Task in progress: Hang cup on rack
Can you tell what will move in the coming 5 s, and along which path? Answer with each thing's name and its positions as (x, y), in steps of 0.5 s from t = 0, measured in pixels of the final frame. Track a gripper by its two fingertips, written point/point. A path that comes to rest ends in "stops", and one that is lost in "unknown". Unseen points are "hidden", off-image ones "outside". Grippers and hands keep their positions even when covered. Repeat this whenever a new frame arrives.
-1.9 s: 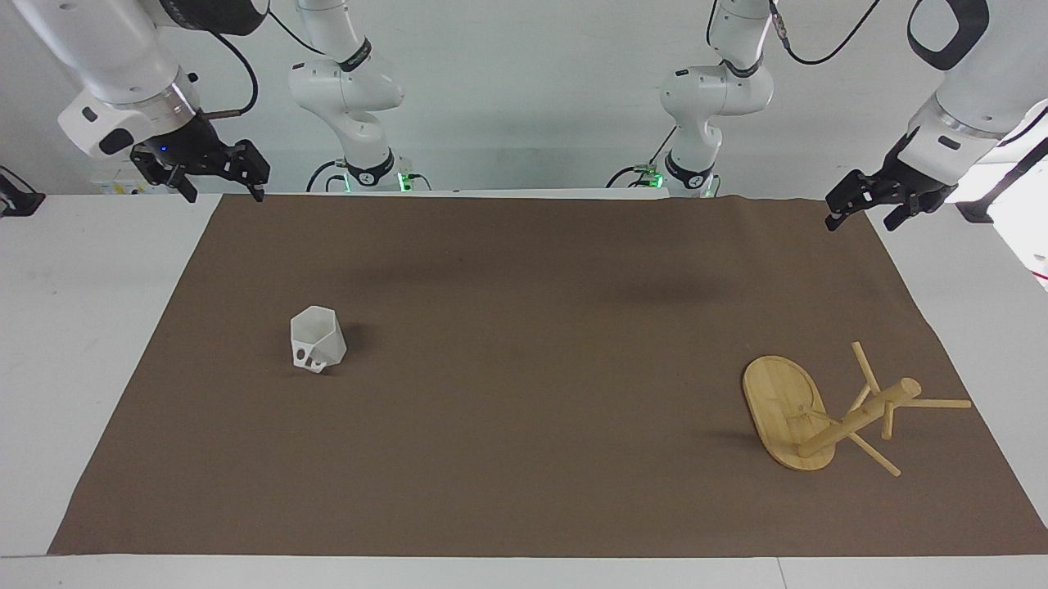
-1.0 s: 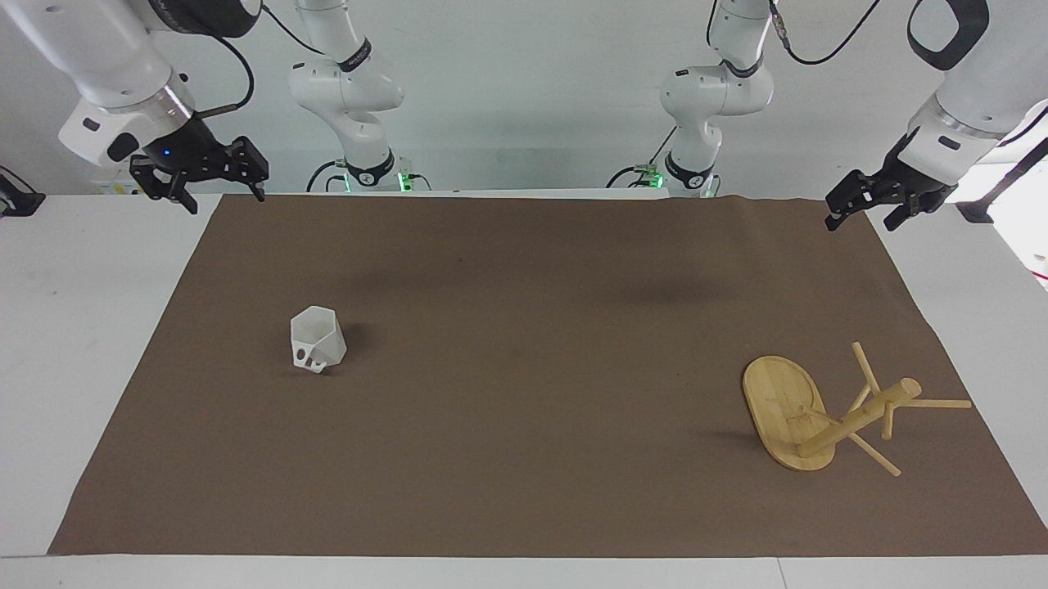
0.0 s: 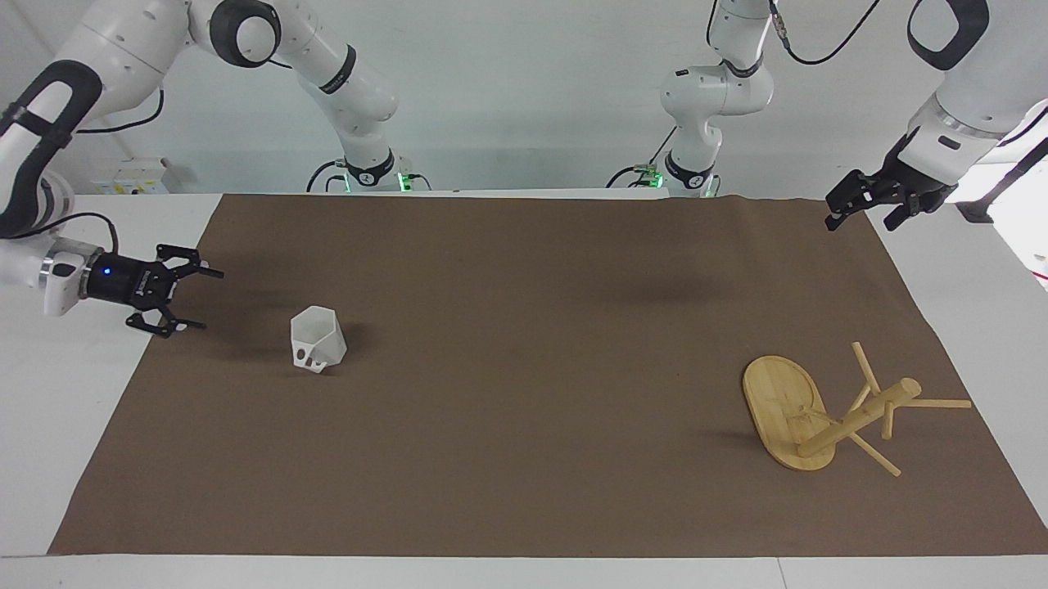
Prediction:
white faceted cup: (318, 339) (318, 339) (318, 339) (318, 339) (318, 339) (319, 339) (342, 339) (470, 335) (576, 326) (614, 304) (616, 305)
robot's left gripper: (833, 226)/(888, 225) (833, 226)/(888, 225) (832, 226)/(886, 225) (832, 225)/(886, 224) (829, 225)/(883, 224) (828, 224)/(882, 223) (826, 224)/(879, 224) (773, 236)/(826, 232) (658, 249)/(708, 240) (629, 279)/(676, 266) (626, 289)/(666, 275)
robot's right gripper: (207, 325)/(224, 278) (262, 346)/(272, 304) (284, 354)/(295, 314) (304, 357)/(315, 318) (313, 360)/(325, 321) (326, 358)/(335, 322) (355, 358)/(361, 327) (484, 360)/(486, 322) (585, 351)/(588, 313) (622, 327)/(622, 292) (626, 325)/(626, 291)

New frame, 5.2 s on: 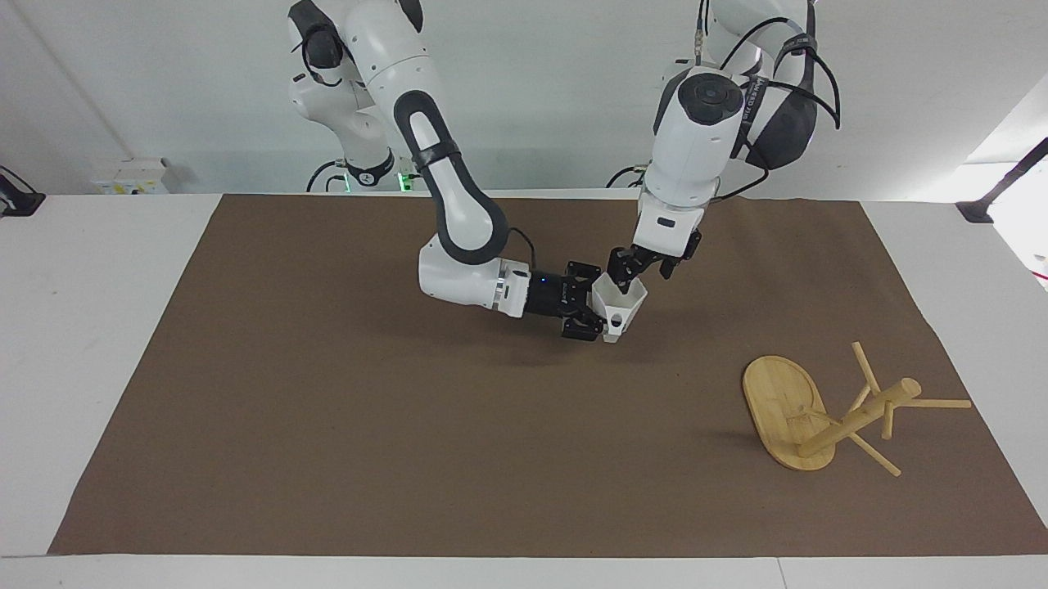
white faceted cup: (617, 306) (617, 308) (617, 309) (622, 322) (632, 348) (708, 373) (742, 388) (758, 394) (773, 399) (779, 402) (791, 413)
robot's left gripper: (625, 291)/(663, 276) (626, 297)/(645, 289) (632, 294)/(635, 293) (632, 299)/(634, 298) (637, 330)/(639, 329) (719, 353)/(720, 352) (743, 368)/(744, 367) (756, 373)/(757, 372) (766, 377)/(767, 376) (776, 380)/(776, 379) (781, 383)/(781, 382)
robot's right gripper: (626, 325)/(625, 292) (625, 328)/(625, 294) (625, 328)/(625, 295) (609, 343)/(612, 301) (515, 364)/(517, 321) (386, 355)/(386, 309) (308, 308)/(326, 258) (235, 268)/(286, 233) (198, 214)/(259, 201) (196, 197)/(260, 197) (195, 195)/(258, 195)

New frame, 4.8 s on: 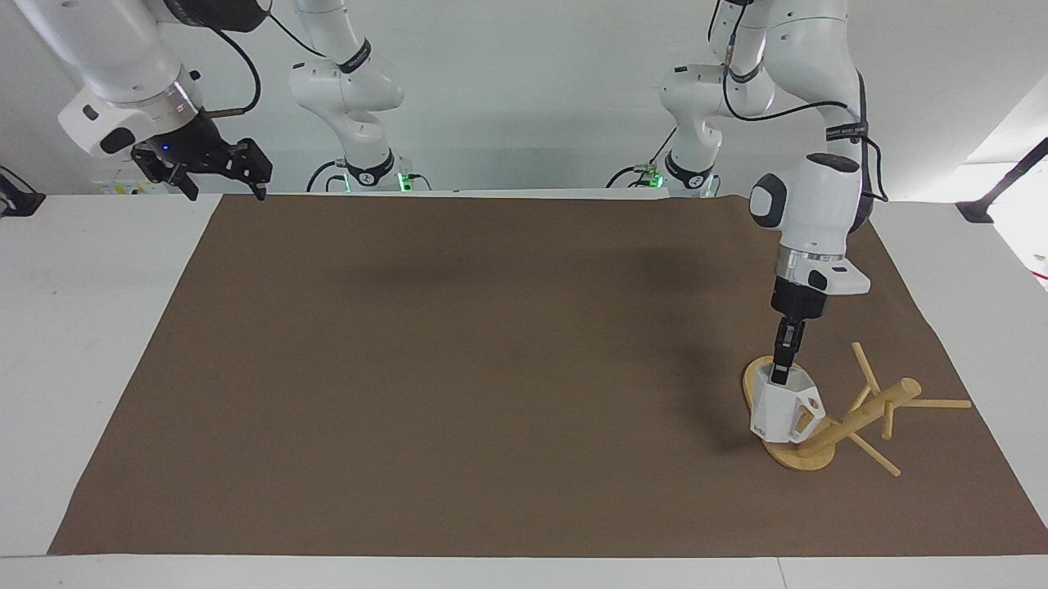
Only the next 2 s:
white faceted cup: (786, 404) (799, 425) stops
robot's left gripper: (780, 382)/(780, 381) (781, 384)/(781, 382) (774, 385)/(779, 369) (762, 341)/(781, 315) (798, 247)/(846, 236)

